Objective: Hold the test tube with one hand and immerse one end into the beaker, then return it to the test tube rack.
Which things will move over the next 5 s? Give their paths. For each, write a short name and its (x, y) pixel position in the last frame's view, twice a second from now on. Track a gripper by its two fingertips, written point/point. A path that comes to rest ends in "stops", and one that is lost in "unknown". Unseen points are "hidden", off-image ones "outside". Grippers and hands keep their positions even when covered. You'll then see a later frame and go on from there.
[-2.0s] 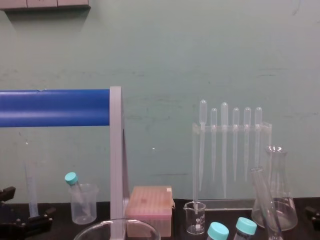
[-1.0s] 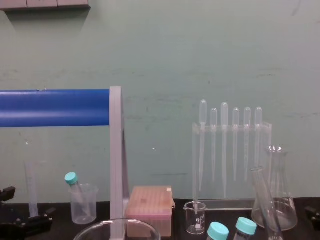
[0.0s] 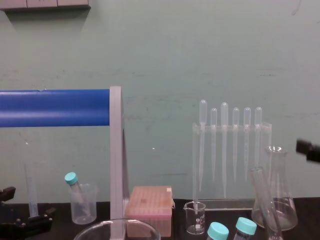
glass test tube: (273, 232) (273, 232) (273, 232) (273, 232) (273, 232) (273, 232) (273, 232) (273, 232) (273, 232) (274, 231) (276, 221)
right gripper: (299, 146)/(319, 137) (274, 119)/(299, 106) (255, 165)/(275, 148) (247, 191)/(267, 172) (241, 197)/(262, 178) (238, 199)/(260, 180) (239, 201)/(260, 182) (240, 201)/(260, 183) (242, 198)/(257, 185) (246, 195)/(254, 188) (249, 183)/(255, 177)

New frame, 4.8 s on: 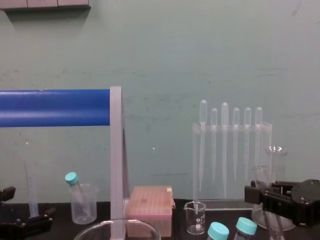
glass test tube: (275, 230) (277, 208) (278, 175) (267, 154) (257, 147) (257, 147) (257, 146) (257, 146) (227, 131) (163, 116) (126, 141)
right gripper: (247, 194)/(254, 188) (251, 165)/(258, 160) (255, 126)/(262, 123) (247, 107)/(254, 105) (239, 103)/(246, 100) (239, 102)/(246, 100) (239, 102)/(247, 99) (239, 101)/(247, 99) (210, 84)/(218, 81) (144, 64)/(151, 60) (102, 87)/(109, 83)

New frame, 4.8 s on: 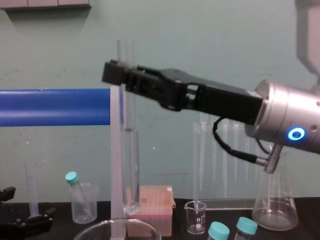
glass test tube: (129, 127) (122, 162) (115, 196) (113, 216) (114, 221) stops
right gripper: (106, 73)/(113, 68) (96, 109)/(102, 104) (85, 146)/(92, 140) (81, 169)/(87, 162) (82, 176)/(88, 168) stops

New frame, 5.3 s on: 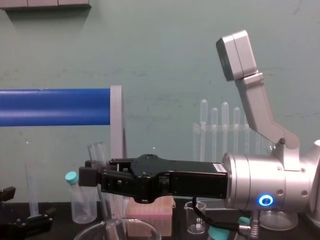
glass test tube: (114, 223) (114, 223) (114, 223) (114, 223) (114, 223) (114, 223) (114, 222) (110, 207) (110, 141) (153, 75) (233, 80)
right gripper: (82, 176)/(88, 169) (82, 176)/(88, 169) (82, 176)/(88, 169) (82, 176)/(88, 169) (82, 176)/(88, 169) (82, 176)/(88, 169) (82, 176)/(88, 168) (80, 159)/(86, 153) (86, 88)/(92, 84) (134, 15)/(141, 12) (217, 16)/(224, 15)

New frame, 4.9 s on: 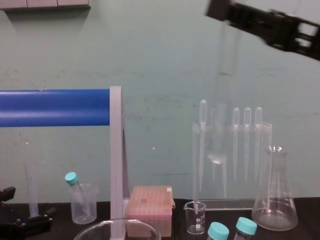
glass test tube: (225, 73) (264, 112) (294, 147) (286, 170) (279, 188) (279, 209) (281, 224) (282, 227) (280, 229) (278, 232) (278, 232)
right gripper: (210, 7)/(217, 6) (246, 51)/(253, 49) (273, 92)/(280, 88) (262, 119)/(269, 116) (255, 140)/(261, 136) (254, 162)/(259, 157) (255, 179)/(260, 174) (256, 184)/(261, 178) (253, 185)/(262, 176) (249, 187)/(264, 173) (257, 138)/(277, 122)

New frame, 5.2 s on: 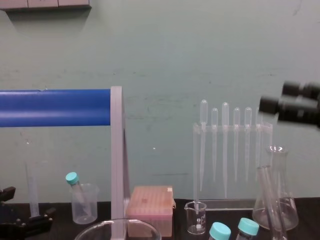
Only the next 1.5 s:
right gripper: (262, 105)/(285, 89) (306, 130)/(319, 116) (302, 168)/(319, 156) (297, 206)/(319, 195)

